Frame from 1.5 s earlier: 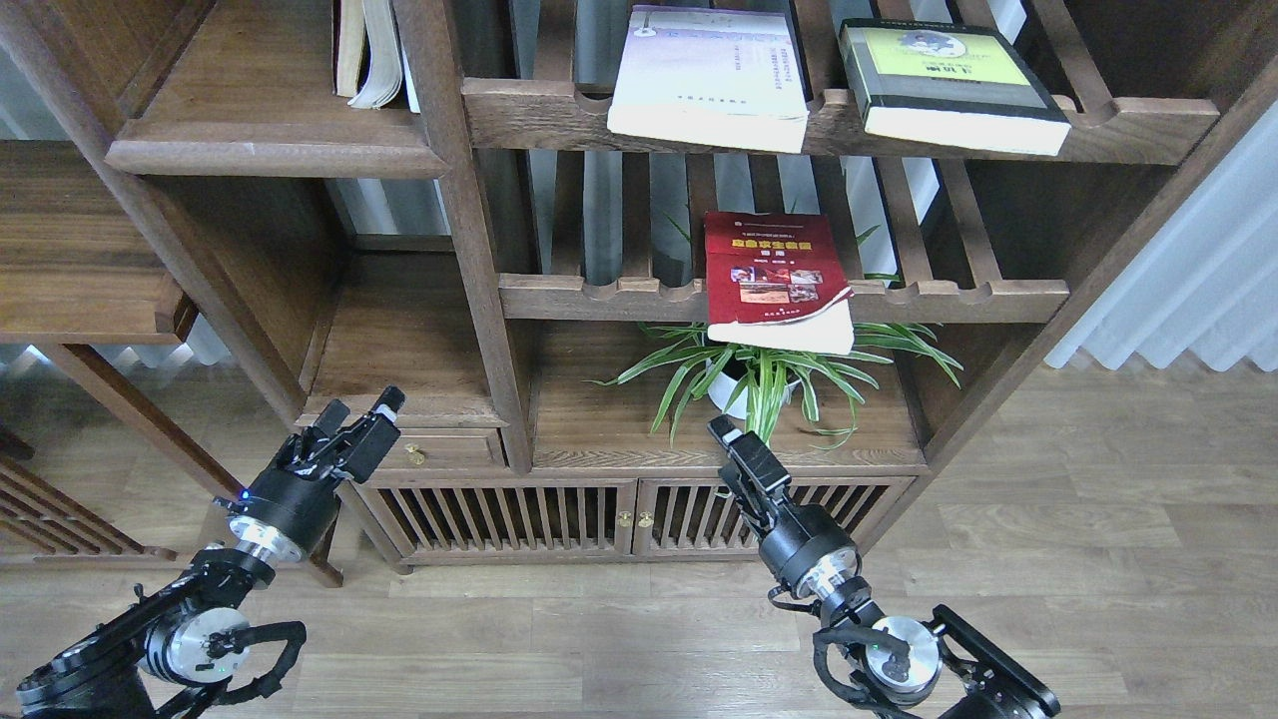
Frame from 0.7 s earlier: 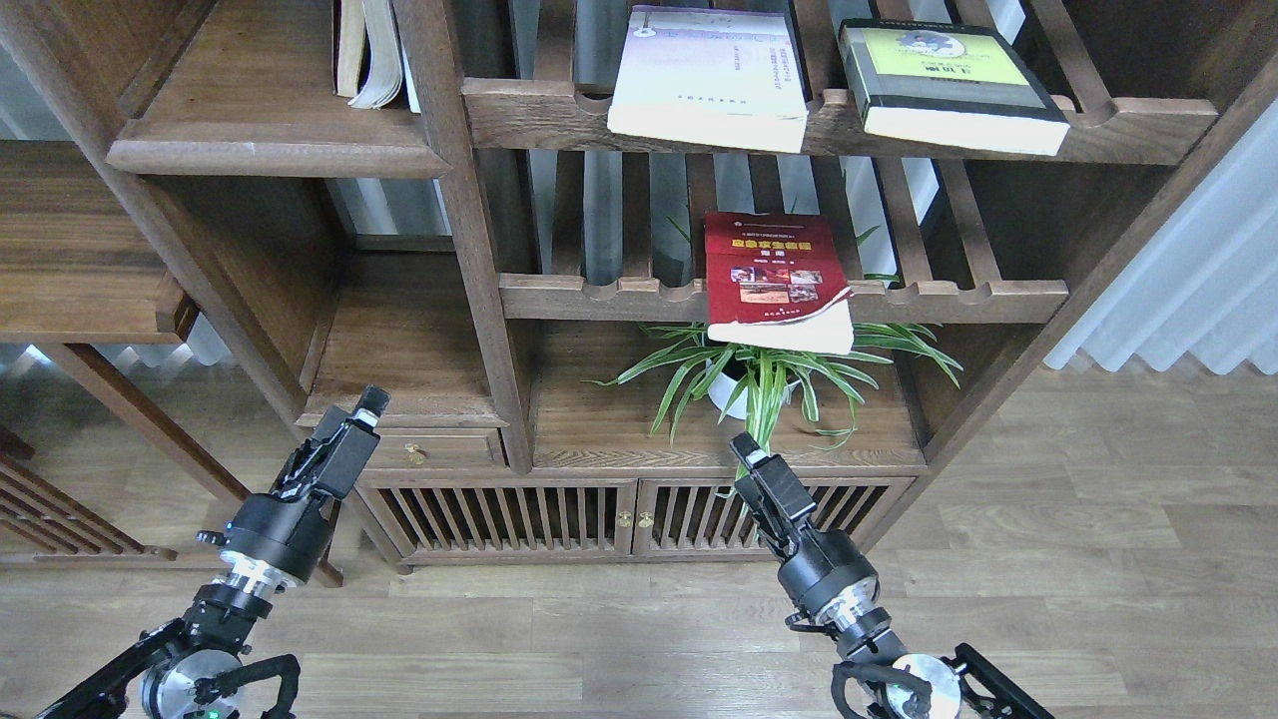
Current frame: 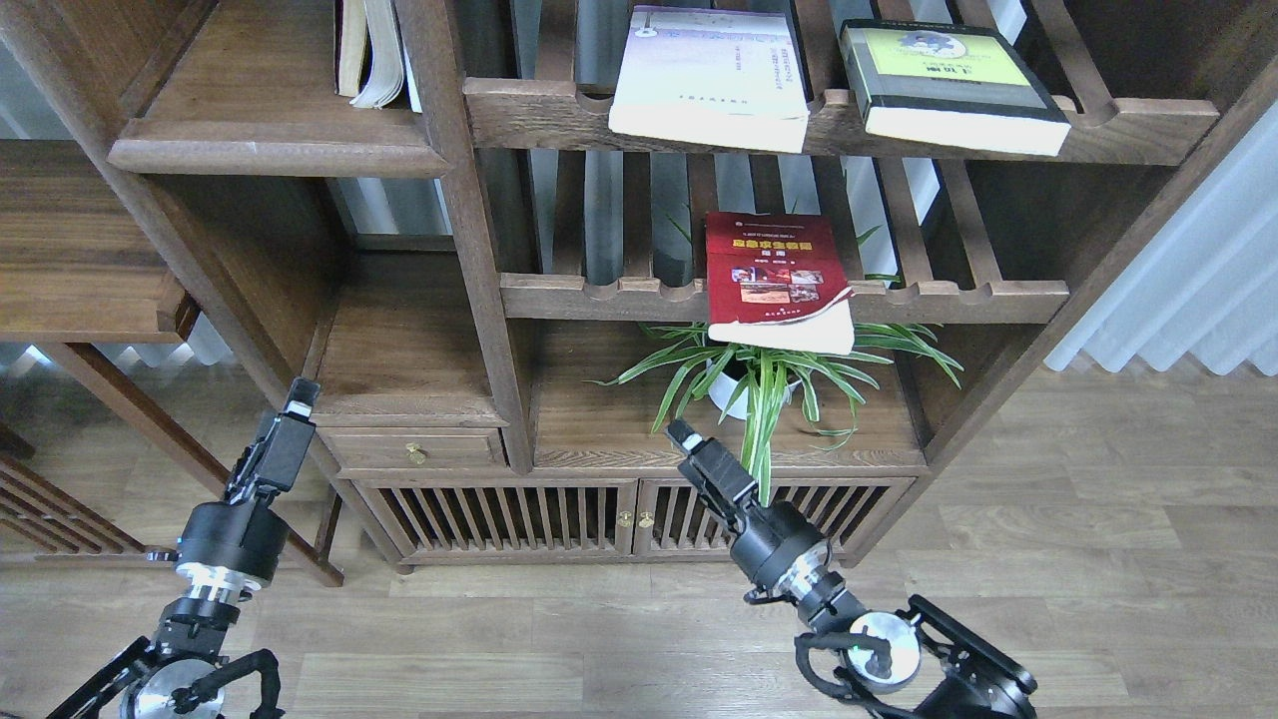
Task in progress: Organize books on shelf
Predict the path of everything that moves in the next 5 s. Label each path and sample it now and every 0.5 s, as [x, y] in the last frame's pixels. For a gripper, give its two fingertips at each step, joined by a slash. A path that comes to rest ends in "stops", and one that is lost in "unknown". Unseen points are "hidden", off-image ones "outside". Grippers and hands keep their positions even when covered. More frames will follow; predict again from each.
red paperback book: [777, 282] [777, 282] [777, 282] [778, 280] [753, 286] [652, 475] [580, 592] [581, 590] [583, 586] [608, 528] [595, 466]
robot's left gripper: [262, 365]/[351, 405] [239, 376]/[330, 413] [237, 379]/[328, 415] [235, 383]/[326, 419] [235, 386]/[325, 423] [195, 446]/[288, 476] [333, 496]/[410, 539] [240, 458]/[324, 496] [242, 395]/[324, 439] [257, 353]/[356, 381] [243, 365]/[344, 365]
robot's right gripper: [704, 435]/[640, 489] [728, 323]/[657, 367] [770, 308]/[700, 335] [791, 305]/[753, 313] [762, 317]/[758, 318] [659, 510]/[655, 512] [595, 623]/[591, 627] [603, 611]/[598, 616] [609, 604]/[604, 609] [631, 566]/[625, 570] [624, 458]/[618, 462]

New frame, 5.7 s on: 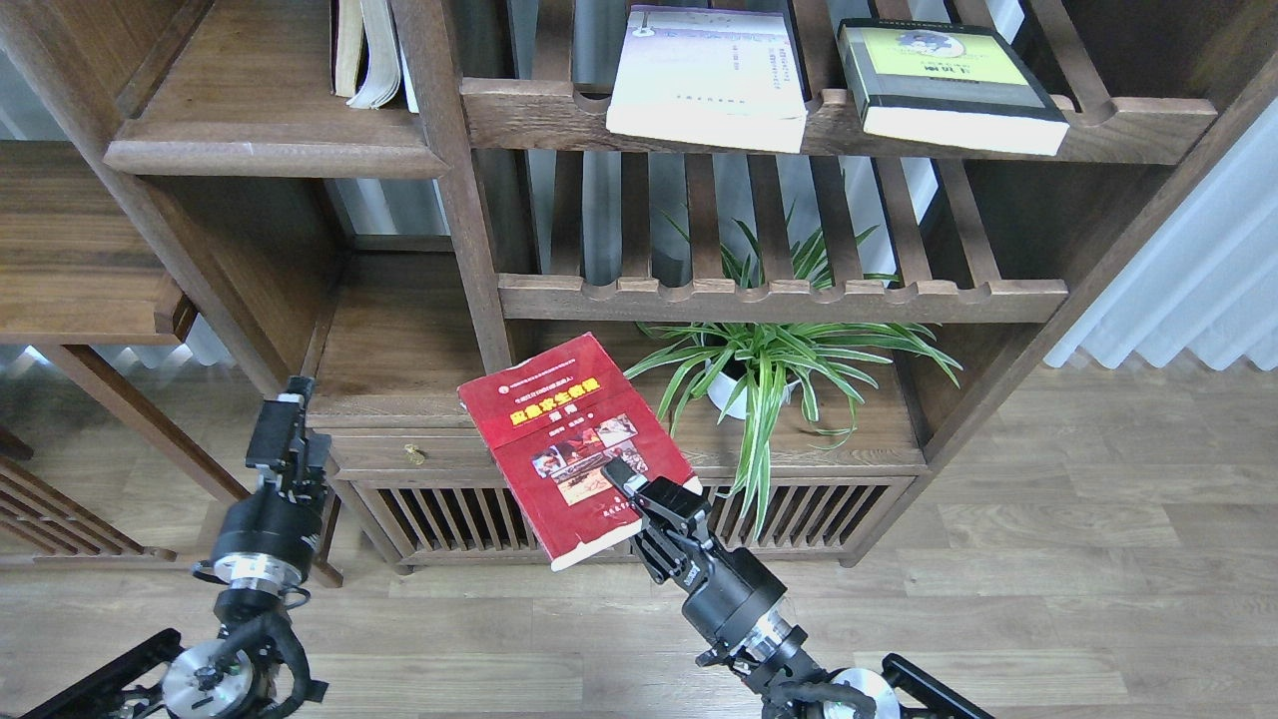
red paperback book: [577, 451] [584, 461] [590, 469] [598, 471] [602, 473] [601, 481] [600, 494] [603, 501] [610, 499] [607, 502] [594, 514]
robot's left gripper: [267, 388]/[361, 398] [323, 374]/[407, 409] [485, 515]/[521, 599] [442, 487]/[479, 569] [370, 550]/[378, 640] [350, 548]/[360, 637] [340, 560]/[353, 649] [350, 508]/[376, 588] [356, 493]/[427, 533] [384, 508]/[455, 547] [402, 484]/[468, 528]
robot's right gripper: [604, 473]/[595, 480] [618, 484]/[605, 493] [617, 494]/[610, 499] [619, 496]/[612, 502] [627, 494]/[618, 500] [627, 504]/[618, 510] [627, 521]/[617, 527] [629, 523]/[619, 530] [631, 522]/[621, 529] [634, 520]/[623, 527] [623, 528]/[613, 536]

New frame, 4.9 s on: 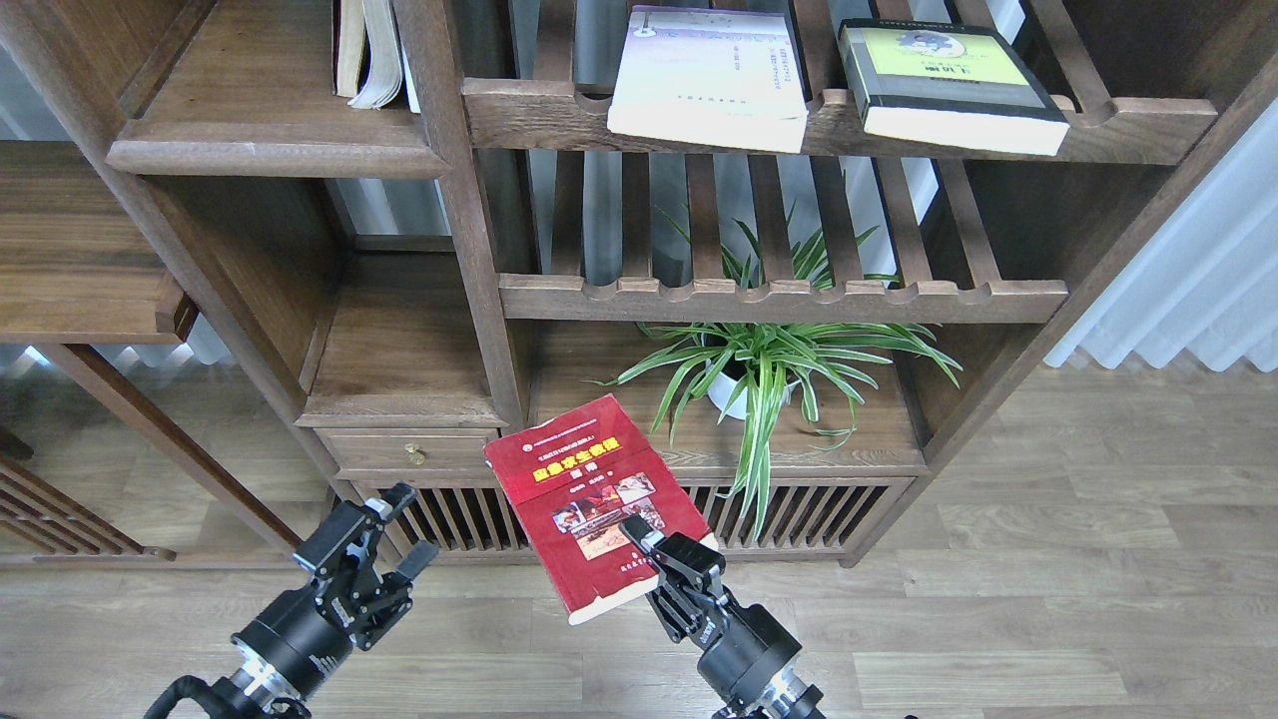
red paperback book: [599, 507] [569, 547] [556, 575] [542, 589] [462, 558] [284, 393] [124, 142] [70, 16] hidden hidden hidden
robot's left gripper: [404, 491]/[470, 536] [449, 515]/[511, 569] [500, 533]/[533, 563] [523, 564]/[528, 568] [460, 549]/[463, 552] [250, 383]/[255, 389] outside outside outside outside outside
robot's right gripper: [625, 528]/[613, 535] [601, 555]/[590, 564] [584, 598]/[573, 609] [586, 608]/[575, 619] [645, 574]/[582, 634] [656, 577]/[594, 636] [663, 576]/[602, 633] [661, 565]/[600, 622] [659, 563]/[598, 620] [656, 559]/[594, 616] [667, 530]/[603, 583]

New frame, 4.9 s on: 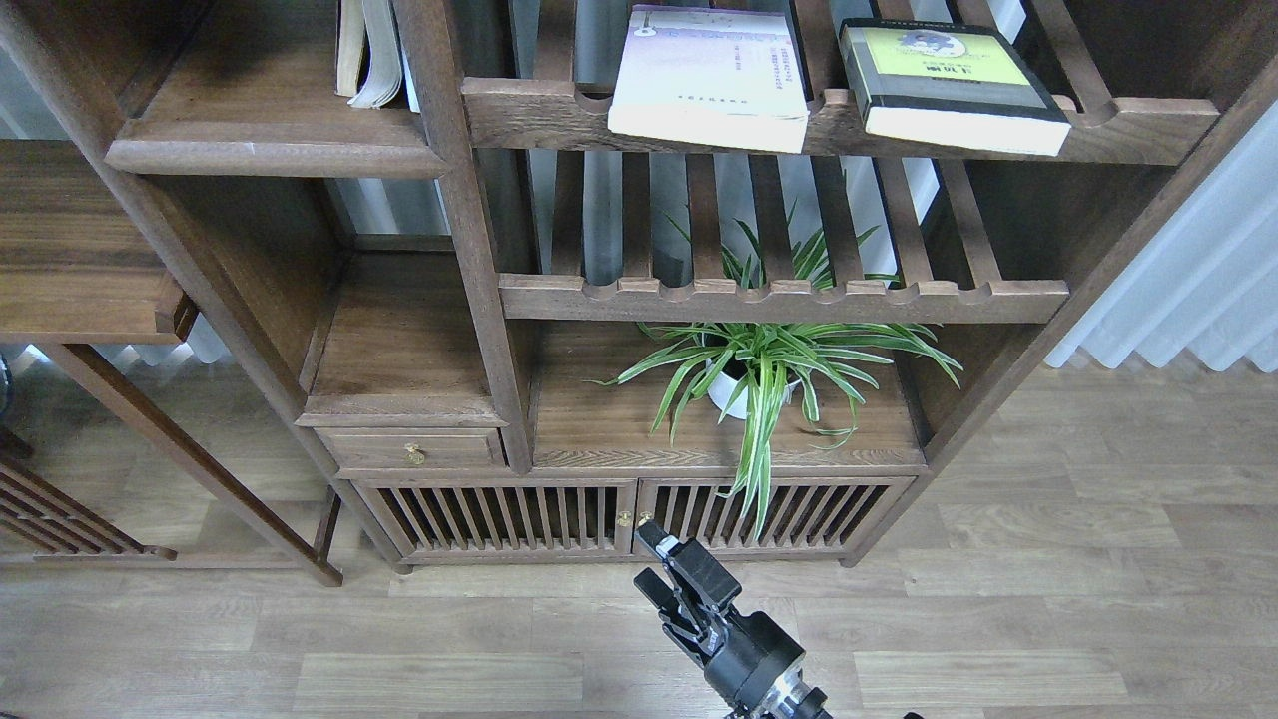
red paperback book: hidden [278, 52] [265, 48] [257, 47] stops
thick black and green book: [952, 86] [952, 86] [952, 86] [952, 86] [952, 86] [965, 77] [975, 60] [982, 146] [888, 354] [704, 467] [634, 507]
robot's left gripper: outside outside outside [183, 13]/[243, 136] [213, 173]/[258, 275] [213, 182]/[257, 283] [212, 192]/[254, 292] [228, 254]/[270, 346] [348, 401]/[398, 475] [426, 422]/[490, 470] [505, 499]/[549, 542]
robot's right gripper: [667, 532]/[603, 585] [677, 417]/[619, 457] [716, 225]/[644, 264] [865, 164]/[783, 189] [941, 122]/[853, 142] [1003, 86]/[949, 93] [995, 100]/[989, 101] [970, 254]/[968, 254] [898, 427]/[896, 427] [731, 527]/[729, 528] [644, 587]/[641, 588]

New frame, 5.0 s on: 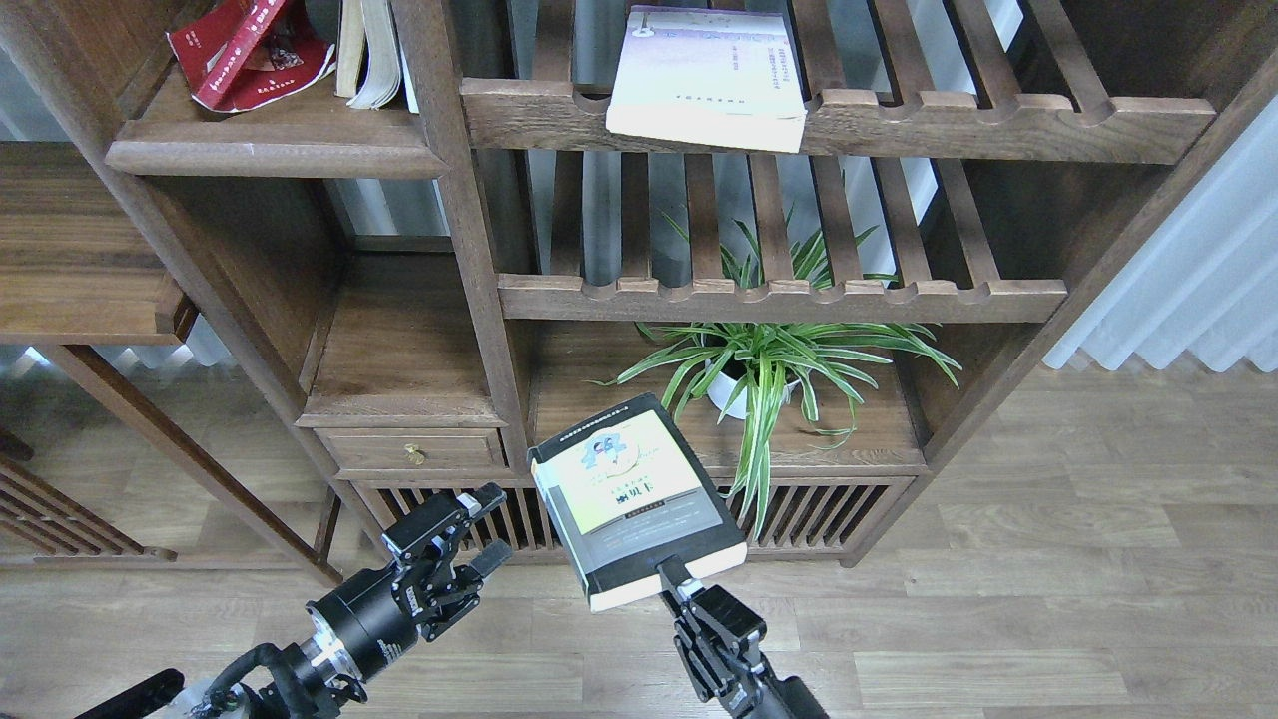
thick black and green book: [637, 503] [603, 548] [594, 572] [559, 568] [378, 491] [141, 203] [77, 16] [87, 2] hidden hidden [214, 50]
robot's left gripper: [501, 496]/[548, 543] [521, 526]/[557, 562] [548, 556]/[553, 561] [517, 537]/[518, 538] [332, 455]/[333, 456] [68, 130]/[71, 133] outside outside outside outside outside
robot's right gripper: [651, 580]/[648, 582] [627, 621]/[625, 623] [622, 632]/[618, 636] [659, 637]/[586, 708] [670, 637]/[599, 706] [671, 630]/[601, 697] [669, 630]/[599, 698] [669, 637]/[600, 705] [692, 572]/[620, 630] [710, 368]/[632, 419] [759, 141]/[660, 193]

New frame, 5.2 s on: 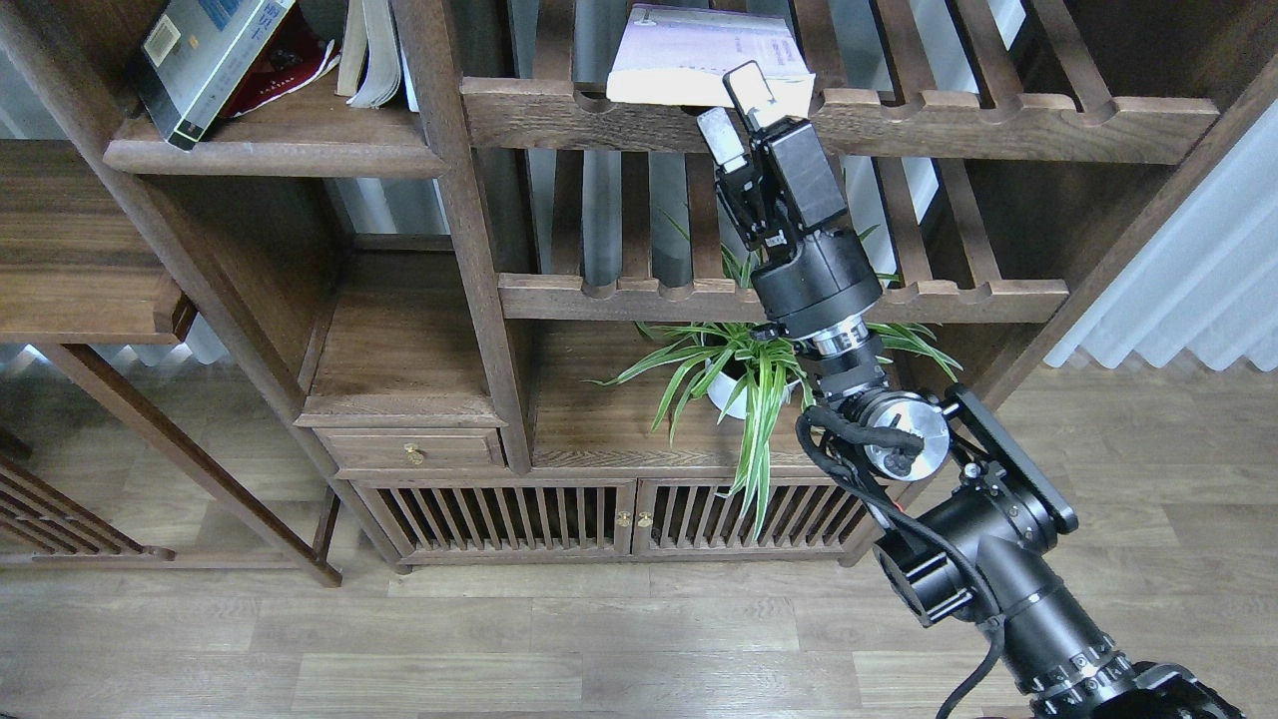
red paperback book: [254, 54] [236, 62] [232, 62] [228, 64] [240, 60] [256, 55] stops
thick black and green book: [214, 50] [196, 58] [192, 60] [185, 60] [198, 55] [216, 49] stops
white and lavender book: [711, 60] [687, 70] [683, 68] [678, 67] [651, 74] [616, 86] [586, 160] [551, 296] [542, 392] [577, 393] [548, 458]
robot's left gripper: outside outside outside outside outside outside outside [350, 117]/[435, 211] [432, 264]/[519, 328] [393, 343]/[475, 393] [552, 451]/[553, 452]
robot's right gripper: [766, 66]/[657, 123] [749, 98]/[646, 152] [724, 125]/[627, 181] [737, 109]/[643, 158] [736, 84]/[705, 96] [686, 101]/[681, 103] [663, 199]/[659, 200] [613, 337]/[609, 339] [616, 366]/[612, 368] [646, 397]/[642, 399] [569, 485]/[565, 488]

